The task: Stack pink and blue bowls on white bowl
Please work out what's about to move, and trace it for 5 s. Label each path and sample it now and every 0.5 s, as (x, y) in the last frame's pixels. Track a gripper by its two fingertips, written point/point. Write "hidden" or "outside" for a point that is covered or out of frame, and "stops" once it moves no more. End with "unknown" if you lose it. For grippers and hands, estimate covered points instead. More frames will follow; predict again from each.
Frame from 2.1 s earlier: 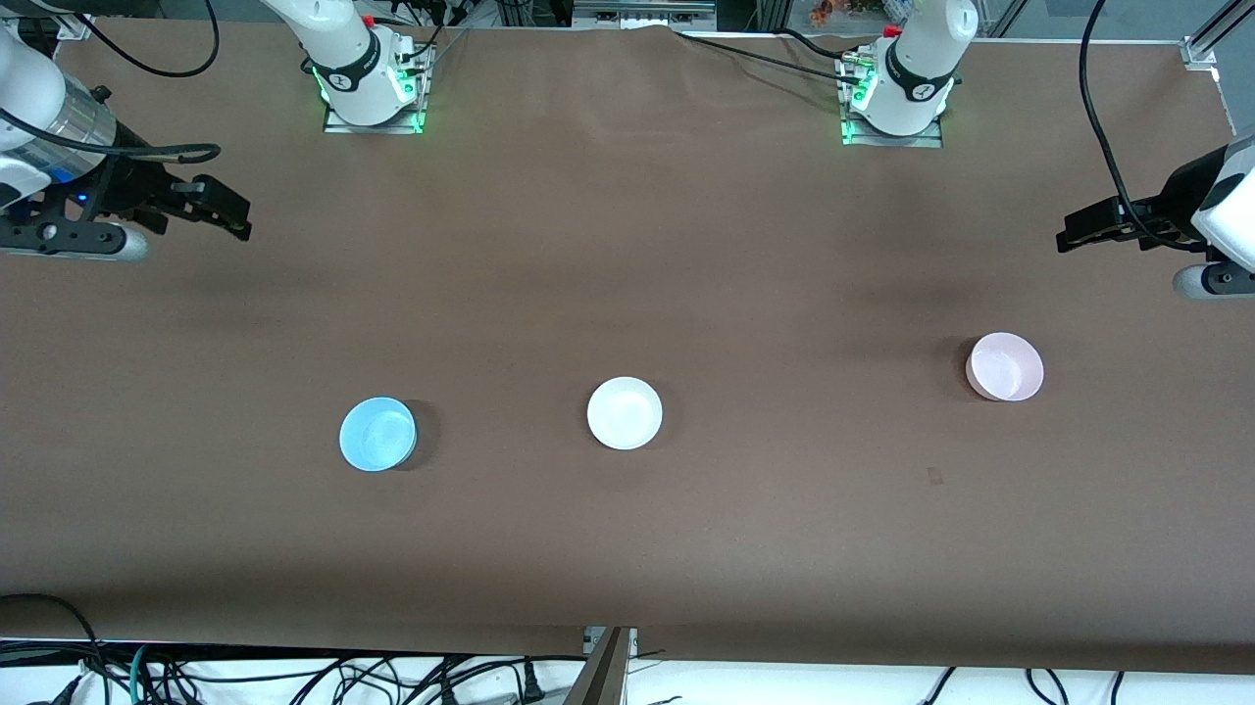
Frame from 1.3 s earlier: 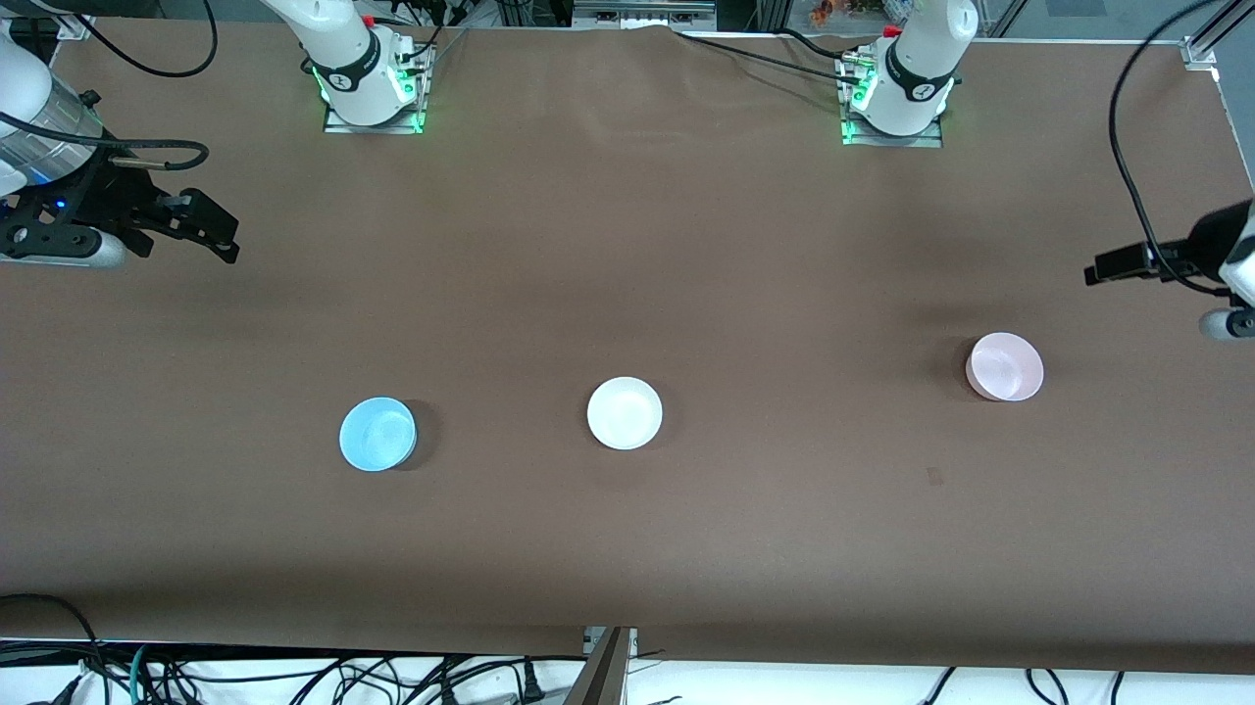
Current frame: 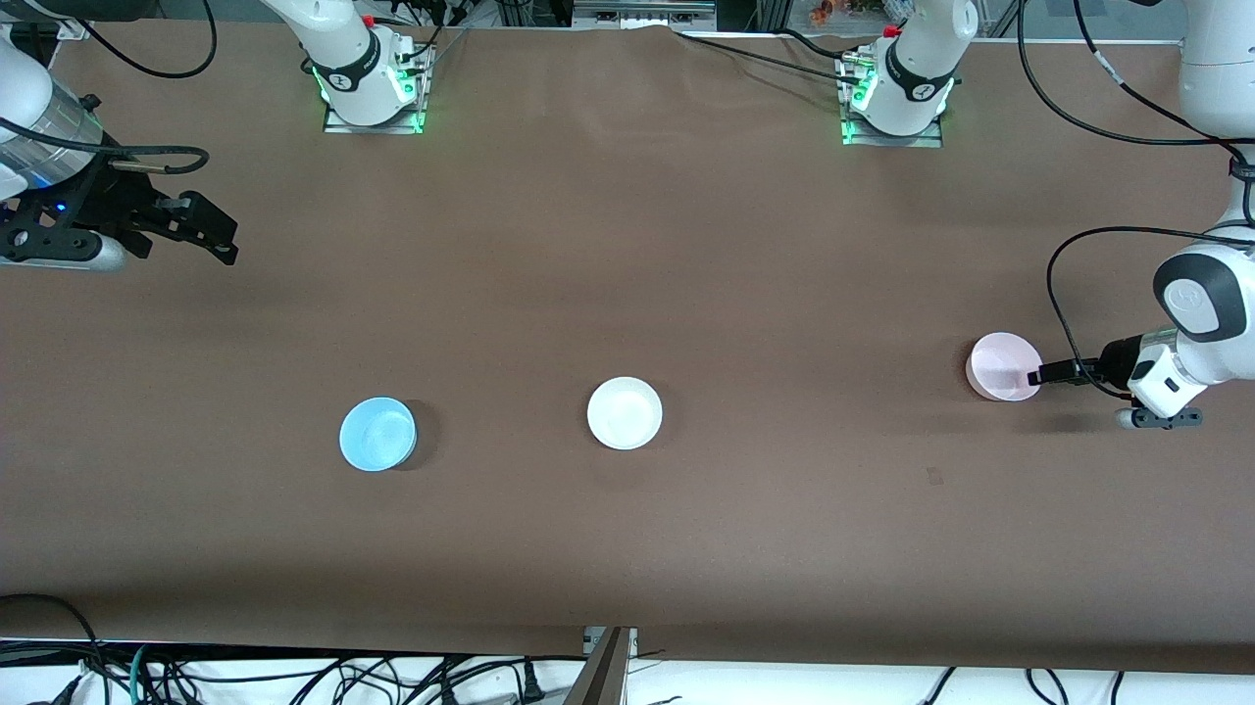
pink bowl: (1004, 366) (1004, 366) (1004, 368) (998, 377) (945, 391) (799, 394) (659, 390) (618, 401) (620, 405) stops
robot's left gripper: (1033, 381)/(1075, 380) (1021, 374)/(1059, 373) (1023, 375)/(1042, 374) (1033, 375)/(1034, 375) (979, 394)/(981, 394) (824, 398)/(826, 398) (688, 392)/(690, 392) (648, 403)/(650, 403) (650, 407)/(652, 407) stops
robot's right gripper: (150, 252)/(229, 258) (153, 252)/(232, 258) (153, 252)/(232, 258) (150, 251)/(230, 257) (164, 263)/(241, 269) (192, 283)/(266, 287) (221, 303)/(291, 305) (235, 354)/(303, 349) (265, 392)/(328, 386) (281, 404)/(340, 400) (300, 430)/(354, 426)

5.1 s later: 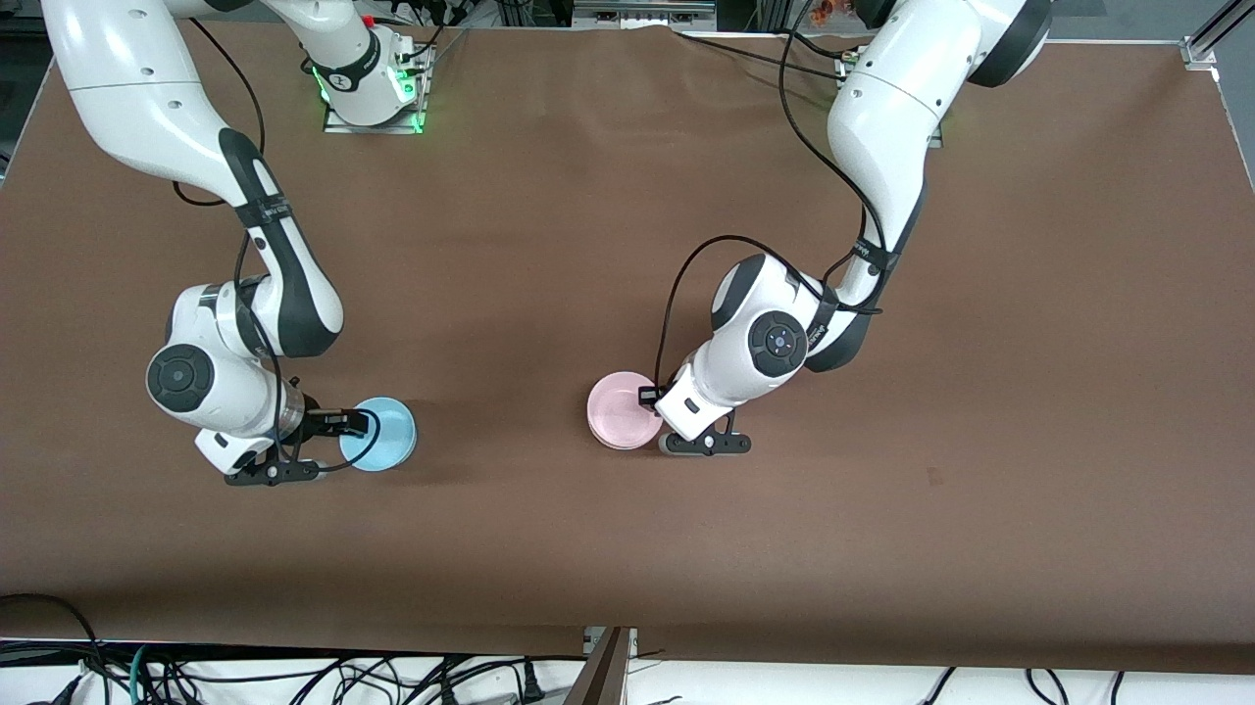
blue bowl: (379, 433) (379, 433) (385, 434) (410, 435) (536, 408) (615, 393) (625, 400) stops
robot's left gripper: (656, 410)/(657, 410) (655, 408)/(657, 408) (645, 406)/(677, 407) (760, 425)/(814, 415) (969, 374)/(1036, 364) (1050, 275)/(1125, 270) (1045, 250)/(1120, 249) (1044, 256)/(1118, 255) (1050, 261)/(1126, 260) stops
robot's right gripper: (303, 434)/(356, 430) (316, 443)/(363, 440) (341, 442)/(351, 441) (376, 434)/(378, 434) (504, 400)/(506, 401) (596, 378)/(598, 379) (589, 392)/(590, 392) (594, 392)/(595, 392) (587, 396)/(591, 397) (568, 396)/(603, 410) (400, 364)/(463, 380)

